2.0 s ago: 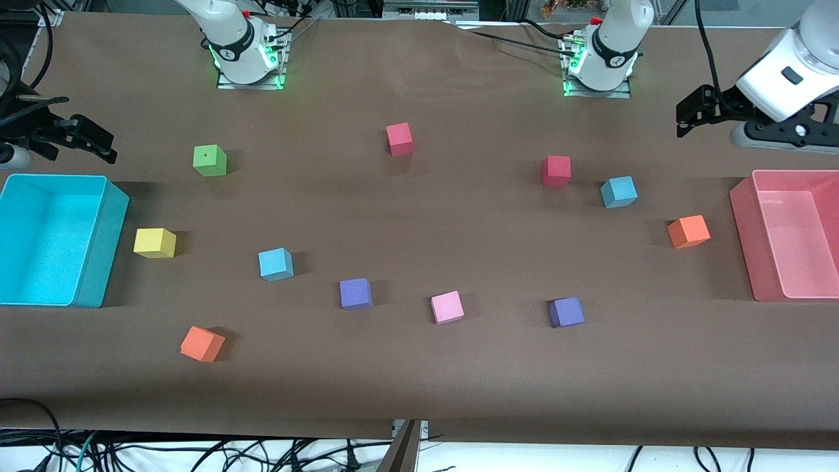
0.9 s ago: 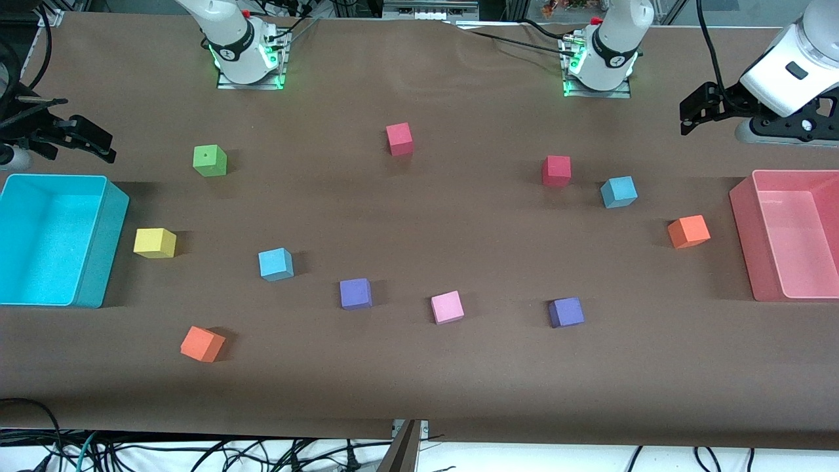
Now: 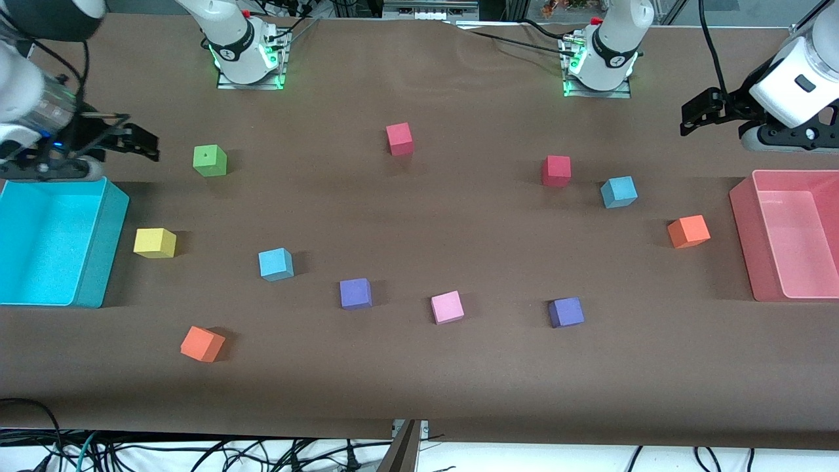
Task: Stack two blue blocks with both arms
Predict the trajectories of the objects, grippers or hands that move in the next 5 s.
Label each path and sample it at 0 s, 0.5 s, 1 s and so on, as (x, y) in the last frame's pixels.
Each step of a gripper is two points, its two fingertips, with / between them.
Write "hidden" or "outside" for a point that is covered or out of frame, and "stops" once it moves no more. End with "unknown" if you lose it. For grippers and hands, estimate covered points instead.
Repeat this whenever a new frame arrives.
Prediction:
light blue block: (275, 264) (275, 264) (275, 264) (275, 264) (275, 264) (275, 265) (263, 259) (286, 243) (366, 230) (412, 228) (414, 227)
robot's right gripper: (106, 158)/(156, 157) (185, 205)/(229, 198) (248, 255)/(284, 246) (257, 259)/(290, 248) (253, 266)/(286, 256) (261, 270)/(292, 260) (252, 271)/(275, 265) (250, 240)/(275, 236) (356, 218)/(379, 219) (407, 227)/(428, 226) (406, 229)/(426, 226)

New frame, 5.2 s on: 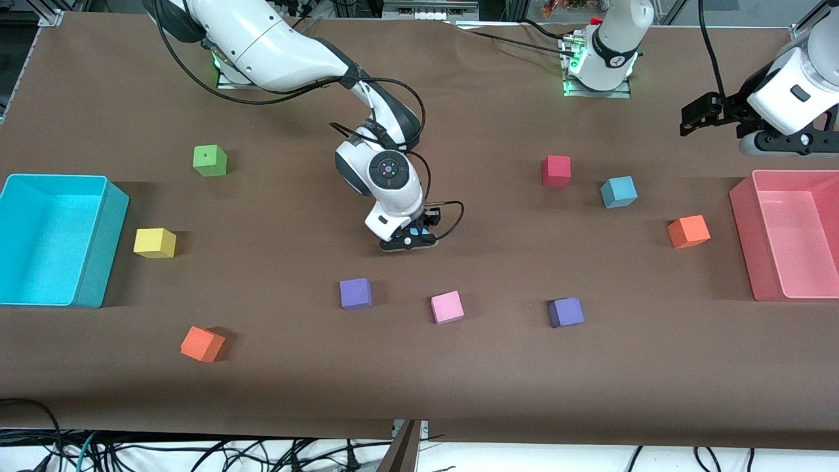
light blue block: (619, 191) (619, 191) (619, 191) (619, 191) (619, 191) (619, 192) (622, 195) (613, 202) (533, 201) hidden hidden
robot's left gripper: (683, 130)/(735, 132) (671, 153)/(721, 154) (657, 190)/(700, 188) (635, 197)/(671, 194) (614, 196)/(646, 193) (608, 195)/(639, 191) (615, 198)/(634, 195) (610, 203)/(633, 203) (520, 194)/(545, 196) (438, 203)/(461, 201) (407, 220)/(429, 216)
robot's right gripper: (405, 230)/(425, 228) (398, 233)/(432, 230) (376, 214)/(414, 208) (363, 196)/(396, 176) (366, 213)/(390, 188) (375, 222)/(394, 194) (387, 232)/(404, 202) stops

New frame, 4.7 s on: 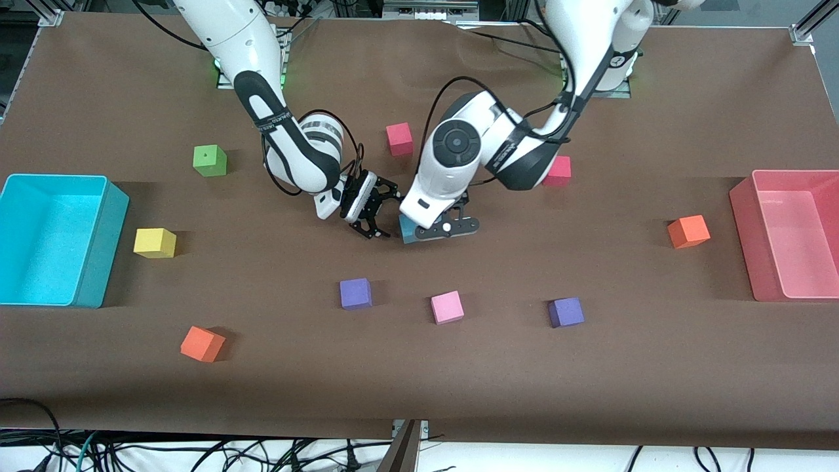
robot's left gripper: (417, 213)/(440, 210) (403, 218)/(425, 214) (404, 221)/(425, 216) (401, 221)/(422, 216) (393, 223)/(428, 214) (405, 217)/(443, 207) (516, 209)/(562, 201) (646, 170)/(697, 169) (680, 153)/(731, 154) stops
robot's right gripper: (390, 234)/(405, 204) (390, 234)/(405, 204) (390, 234)/(405, 204) (390, 234)/(405, 204) (390, 234)/(405, 204) (373, 226)/(389, 197) (368, 207)/(385, 178) (344, 198)/(358, 170) (261, 188)/(279, 162) (138, 181)/(180, 168) (48, 160)/(100, 159)

